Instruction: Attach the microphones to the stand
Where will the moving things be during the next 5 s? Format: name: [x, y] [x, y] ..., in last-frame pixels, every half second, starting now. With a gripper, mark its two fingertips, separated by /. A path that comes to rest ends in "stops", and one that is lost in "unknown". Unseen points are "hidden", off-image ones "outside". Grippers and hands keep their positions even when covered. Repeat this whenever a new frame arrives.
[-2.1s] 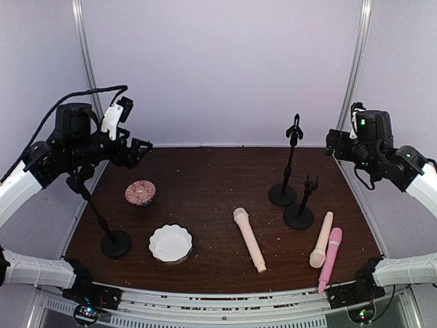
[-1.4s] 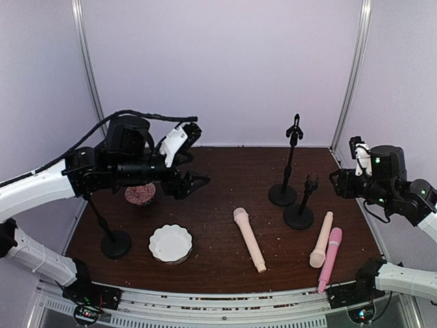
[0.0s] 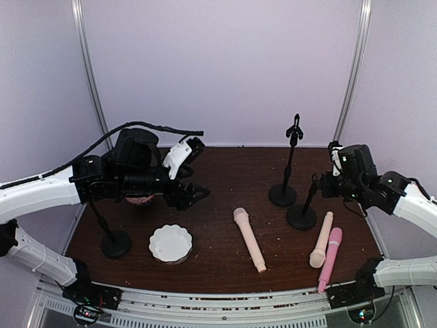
short black microphone stand: [304, 206] [307, 208] [308, 205] [298, 201] [259, 212] [230, 223] [220, 241] [220, 244] [222, 247] stops
robot's left gripper: [194, 173]/[209, 193] [197, 177]/[211, 196] [197, 178]/[212, 197] [202, 182]/[215, 200] [219, 192]/[231, 211] [206, 207]/[219, 224] [188, 209]/[202, 225] [176, 206]/[191, 220] [186, 213]/[200, 229] [195, 221]/[207, 238] [175, 204]/[192, 222]
robot's right gripper: [322, 179]/[326, 179] [326, 177]/[331, 177] [327, 180]/[328, 180] [317, 167]/[319, 166] [268, 177]/[269, 176] [241, 188]/[242, 186] [225, 206]/[226, 204] [219, 208]/[220, 207] [225, 215]/[226, 214] [222, 213]/[236, 199] [257, 231]/[271, 220]

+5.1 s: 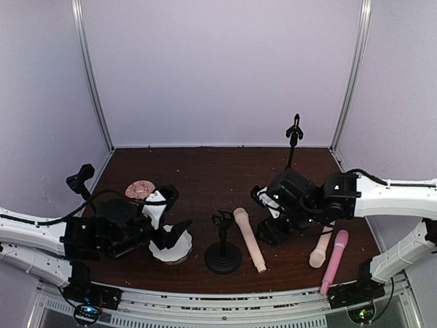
pale pink microphone: [249, 239] [249, 239] [254, 230] [272, 195] [271, 169] [265, 162] [264, 163] [259, 167] [238, 203] [225, 226] [222, 231]
robot's left gripper: [173, 202]/[191, 221] [173, 203]/[191, 223] [171, 204]/[188, 224] [176, 176]/[196, 197] [231, 163]/[252, 179] [258, 159]/[278, 170] [271, 164]/[280, 169] [263, 171]/[270, 178] [226, 213]/[227, 225] [218, 231]/[216, 244] [216, 234]/[214, 247]
robot's right gripper: [258, 236]/[272, 225] [248, 264]/[262, 254] [254, 262]/[262, 258] [280, 220]/[288, 218] [267, 203]/[275, 200] [260, 196]/[268, 192] [260, 200]/[268, 196] [264, 216]/[280, 198] [269, 217]/[280, 190] [235, 238]/[246, 210] [233, 234]/[242, 210]

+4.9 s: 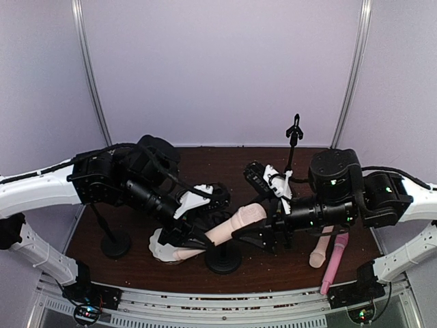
short black microphone stand: [223, 247] [223, 247] [223, 247] [223, 247] [223, 247] [223, 247] [224, 247] [223, 242] [222, 235] stops
pale pink microphone: [222, 231] [220, 232] [222, 230] [263, 197] [307, 167] [311, 169] [305, 175] [295, 181] [285, 184] [275, 192] [271, 194]
robot's left gripper: [216, 234]/[214, 247] [215, 236]/[212, 249] [215, 237]/[213, 250] [202, 196]/[211, 224] [202, 209]/[217, 223] [217, 222]/[230, 234] [225, 225]/[231, 231] [225, 221]/[231, 226] [223, 212]/[229, 217] stops
robot's right gripper: [233, 235]/[242, 211] [227, 234]/[235, 214] [228, 230]/[233, 216] [264, 204]/[270, 192] [316, 163]/[327, 155] [314, 169]/[326, 162] [313, 173]/[323, 165] [306, 177]/[313, 167] [292, 186]/[299, 174] [283, 191]/[291, 178] [279, 194]/[286, 180]

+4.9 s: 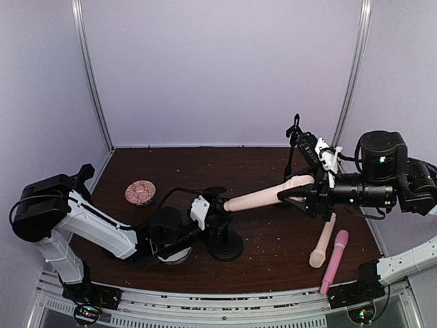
pale pink microphone: [271, 194] [268, 196] [266, 199] [258, 201] [251, 202] [250, 203] [244, 203] [236, 202] [233, 200] [231, 199] [226, 198]
robot's right gripper: [279, 194]/[286, 180] [274, 197]/[282, 182] [268, 205]/[276, 187] [257, 205]/[265, 186] [249, 207]/[261, 191] [247, 209]/[259, 193] [242, 212]/[252, 194] [238, 216]/[249, 202] [236, 212]/[247, 199] [232, 210]/[242, 198] [227, 209]/[238, 197]

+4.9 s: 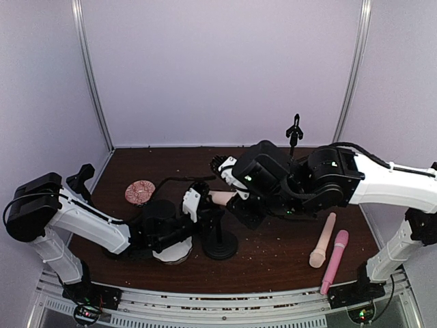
short black microphone stand: [218, 231] [218, 231] [218, 230] [216, 212] [212, 182] [211, 170] [212, 173] stops
pale pink microphone: [226, 198] [223, 197] [221, 196] [218, 179] [214, 153] [213, 144] [214, 147] stops
robot's left gripper: [219, 208]/[224, 212] [219, 208]/[224, 212] [218, 207]/[224, 212] [207, 193]/[230, 208] [199, 189]/[224, 210] [195, 197]/[216, 223] [195, 200]/[216, 227] [187, 189]/[213, 214] [194, 174]/[220, 196] [199, 175]/[223, 199] [199, 173]/[222, 199]
robot's right gripper: [228, 209]/[238, 197] [224, 208]/[235, 196] [223, 206]/[233, 195] [230, 188]/[241, 179] [225, 154]/[237, 146] [205, 147]/[216, 140] [208, 147]/[220, 139] [231, 122]/[253, 113] [306, 153]/[321, 149] [286, 164]/[298, 162] [282, 151]/[289, 149]

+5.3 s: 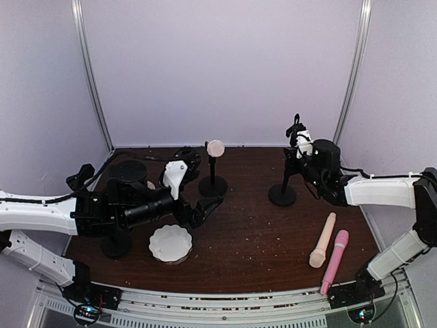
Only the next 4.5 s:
tall black microphone stand: [287, 168] [287, 168] [287, 168] [287, 167] [289, 166] [279, 171] [257, 178] [249, 175] [244, 174] [243, 174]
robot's left gripper: [199, 173]/[222, 199] [198, 175]/[221, 201] [200, 176]/[222, 203] [201, 177]/[223, 204] [202, 181]/[224, 208] [206, 181]/[225, 210] [233, 203]/[242, 226] [241, 209]/[245, 220] [238, 210]/[240, 215] [234, 206]/[237, 210]
robot's right gripper: [286, 149]/[288, 149] [291, 144]/[291, 144] [286, 151]/[299, 149] [282, 157]/[294, 155] [289, 152]/[291, 151] [281, 148]/[283, 147] [252, 167]/[253, 166] [246, 159]/[247, 158] [249, 158]/[254, 151] [239, 180]/[248, 175]

